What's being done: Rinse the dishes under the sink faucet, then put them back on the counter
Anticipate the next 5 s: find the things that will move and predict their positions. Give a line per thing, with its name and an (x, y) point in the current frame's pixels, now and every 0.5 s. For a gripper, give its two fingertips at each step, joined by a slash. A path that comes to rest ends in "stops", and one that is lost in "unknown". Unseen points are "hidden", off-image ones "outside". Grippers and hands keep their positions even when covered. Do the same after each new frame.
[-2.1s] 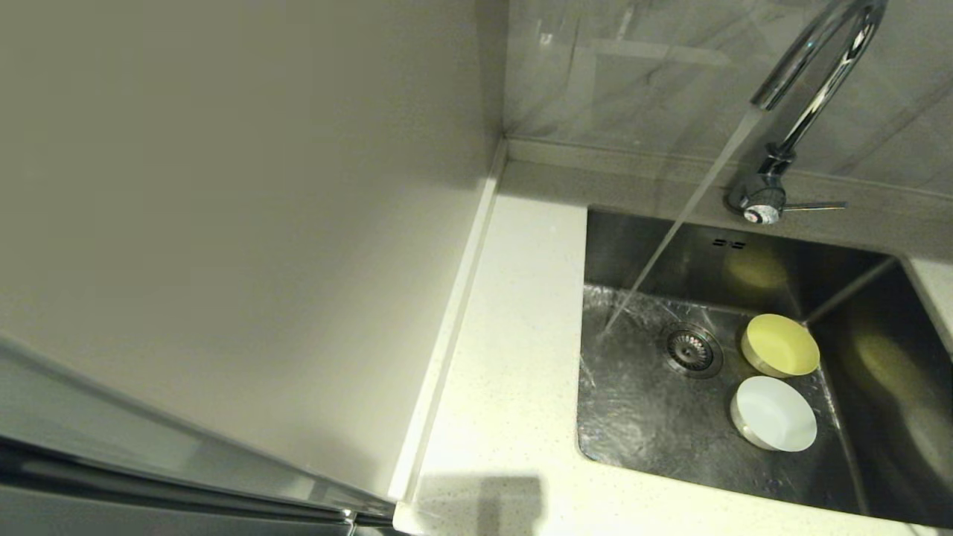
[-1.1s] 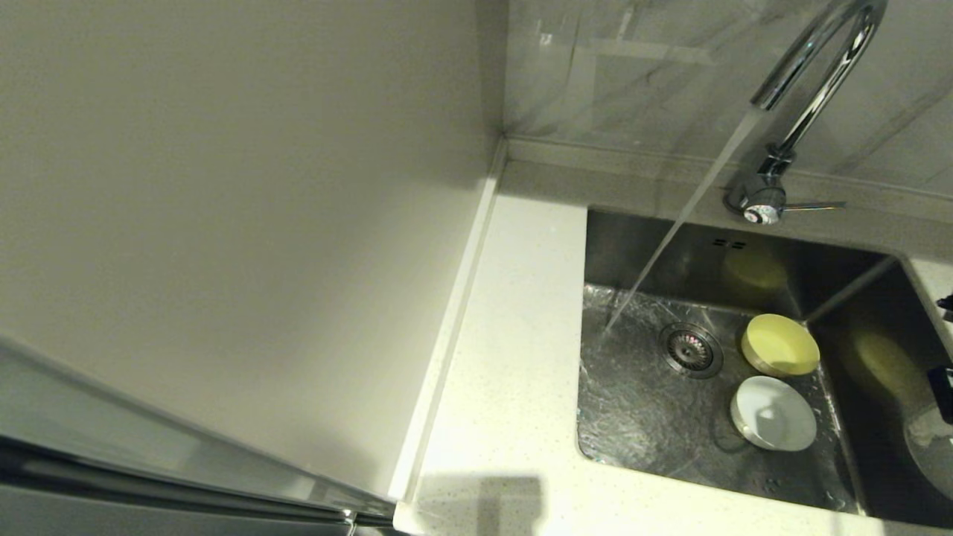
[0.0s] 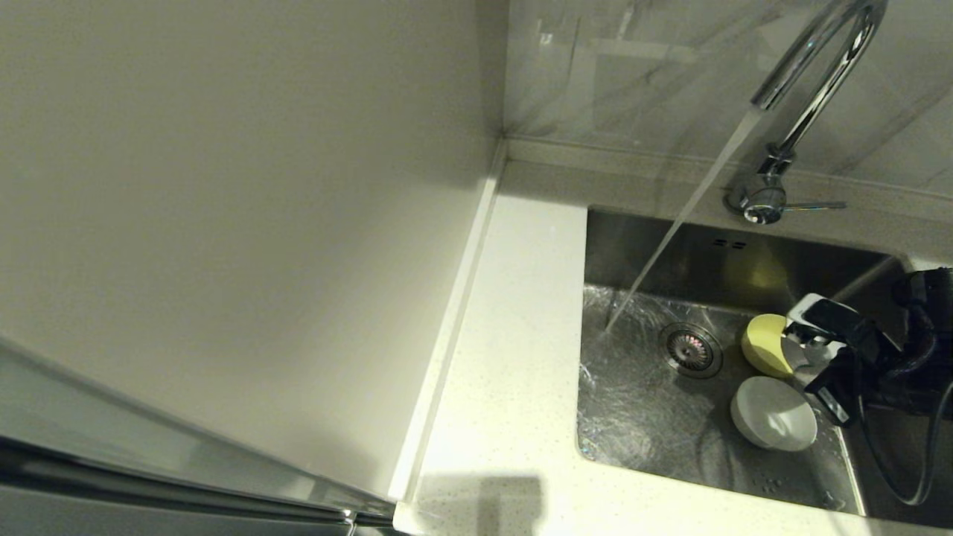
blue-gray bowl: (828, 351) (779, 356) (741, 363) (720, 374) (700, 384) stops
robot's right gripper: (802, 377)/(803, 376) (750, 389)/(751, 388) (720, 401)/(721, 400) (716, 412)/(717, 411) (707, 431)/(729, 400) (751, 410)/(794, 370) (860, 394)/(946, 375) outside outside stops

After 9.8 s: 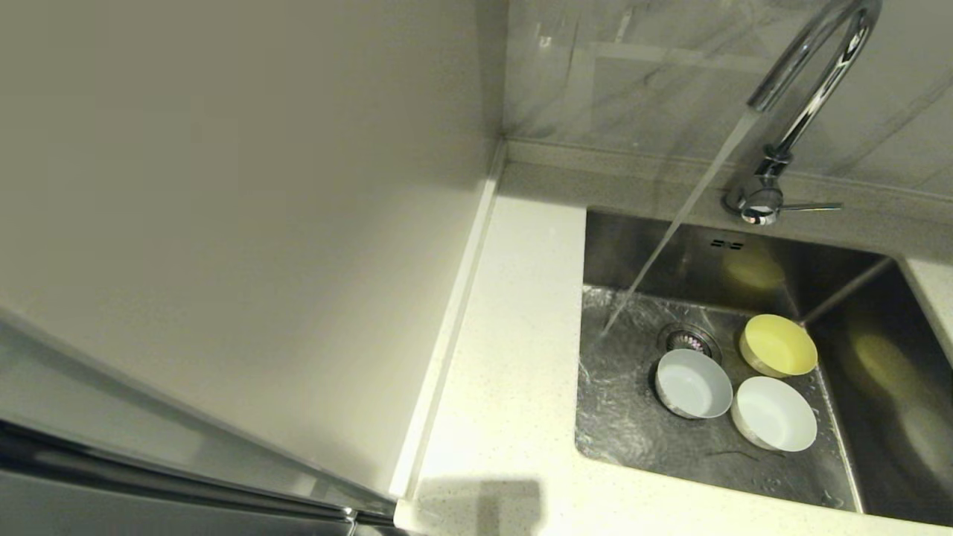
robot's right gripper: outside outside outside (907, 256)/(907, 258) (826, 249)/(828, 250) (810, 217)/(811, 218) (805, 216)/(806, 217) (797, 223)/(798, 224) (798, 198)/(799, 198) (826, 178)/(827, 179) (837, 237)/(839, 238)

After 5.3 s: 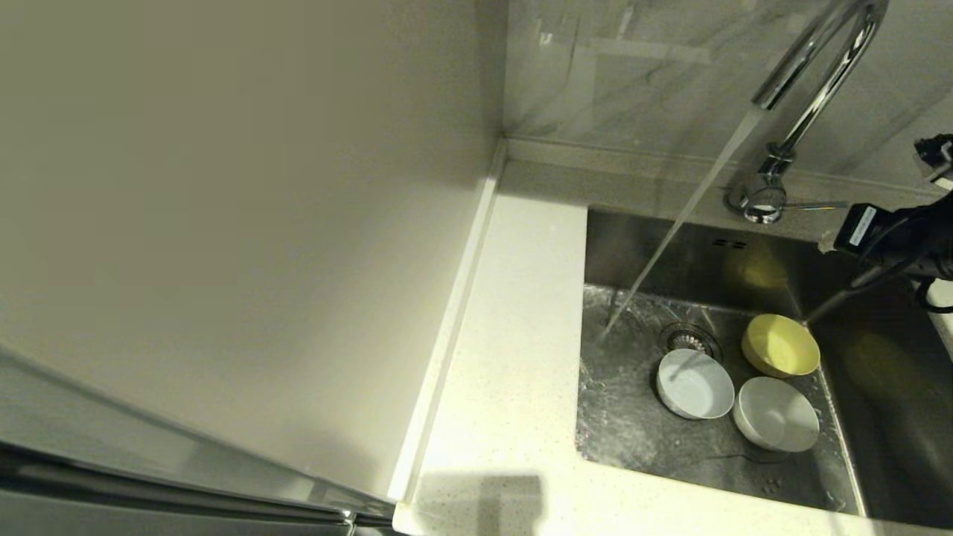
robot's right gripper: (829, 245)/(830, 246) (822, 231)/(824, 231) (813, 215)/(814, 216) (802, 210)/(804, 210) (830, 246)/(832, 247) (925, 331)/(928, 331) (857, 335)/(912, 342) (768, 337)/(832, 353) (723, 348)/(784, 361) (713, 333)/(772, 343) (722, 332)/(782, 342)

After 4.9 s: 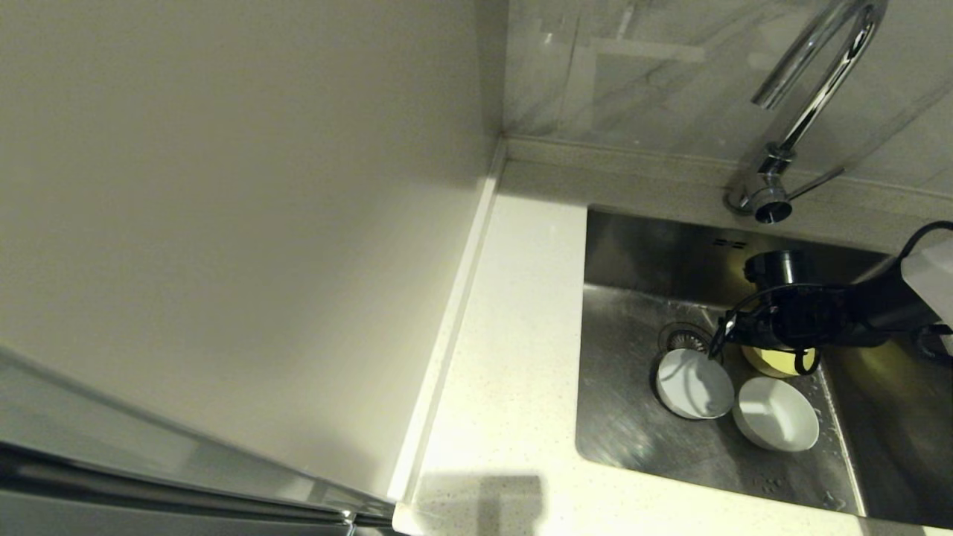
yellow bowl: (780, 345) (780, 345) (781, 346) (789, 345) (812, 339) (864, 307) hidden hidden hidden hidden hidden
robot's right gripper: (721, 333)/(781, 343) (720, 331)/(779, 340) (725, 337)/(772, 344) (750, 347)/(751, 347) (764, 336)/(766, 337) (809, 306)/(811, 306) (892, 218)/(894, 218) outside outside outside outside

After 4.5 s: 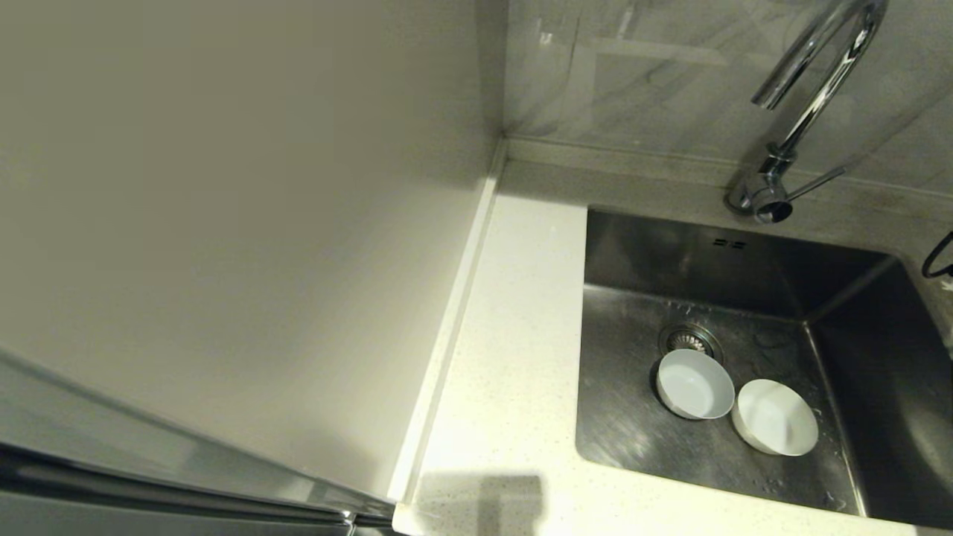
robot's right gripper: outside outside outside (917, 368)/outside (885, 409)/outside (819, 441)/(875, 414) (762, 408)/(811, 376) (689, 375)/(728, 340) (691, 362)/(729, 329) (705, 376)/(742, 345) (711, 381)/(737, 358)

